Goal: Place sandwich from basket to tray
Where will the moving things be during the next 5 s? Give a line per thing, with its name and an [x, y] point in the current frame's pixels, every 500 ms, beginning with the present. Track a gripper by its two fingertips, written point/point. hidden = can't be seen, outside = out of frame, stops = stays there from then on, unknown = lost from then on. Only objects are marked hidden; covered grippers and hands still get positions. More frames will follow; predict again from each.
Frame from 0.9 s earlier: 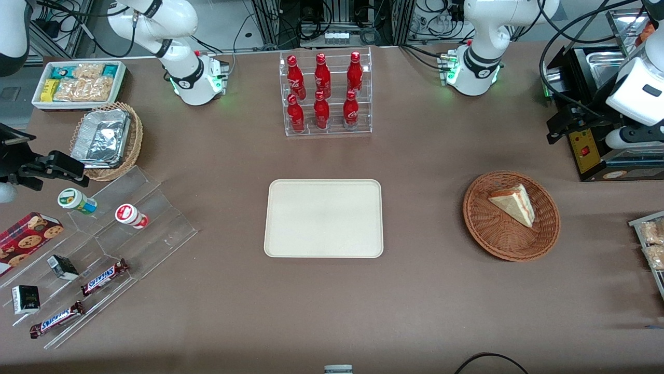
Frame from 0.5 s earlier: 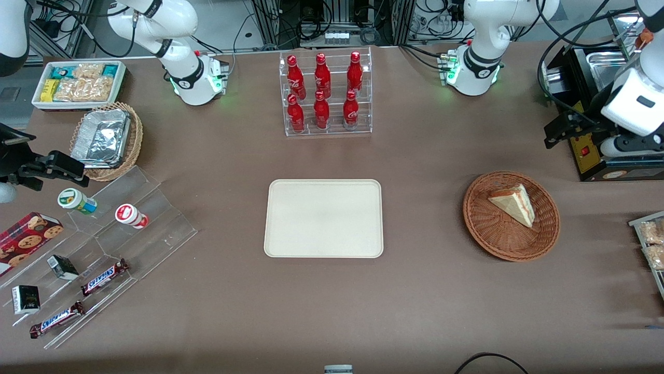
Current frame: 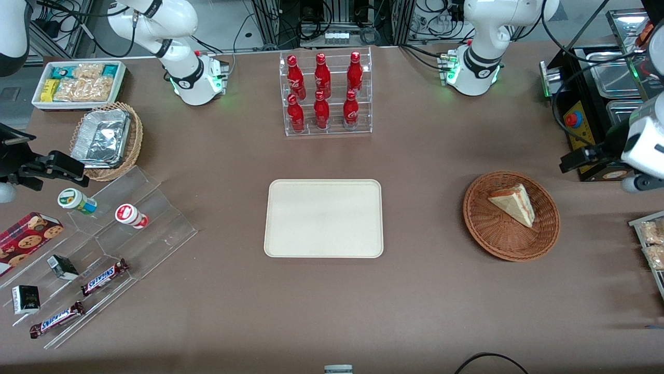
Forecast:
triangular sandwich: [515, 204] [515, 204] [515, 204] [515, 204] [515, 204] [515, 204] [516, 201] [485, 205] hidden hidden [360, 218]
gripper: [563, 168]/[601, 160] [548, 195]/[579, 180] [530, 207]/[551, 188] [519, 210]/[535, 188] [512, 214]/[525, 193] [508, 211]/[518, 195] [512, 204]/[517, 196] [475, 205]/[483, 201] [417, 210]/[425, 208] [379, 210]/[385, 209] [359, 214]/[366, 213]

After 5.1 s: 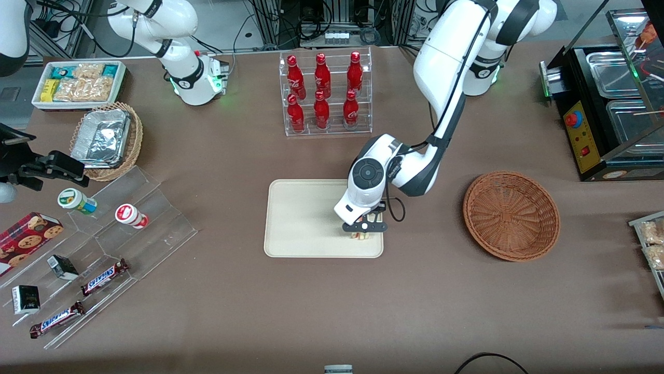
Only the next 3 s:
gripper: [358, 214]/[365, 214] [352, 215]/[371, 215] [369, 219]/[398, 215] [417, 222]/[450, 214] [511, 201]/[547, 191] [554, 161]/[592, 154] [554, 143]/[598, 138]

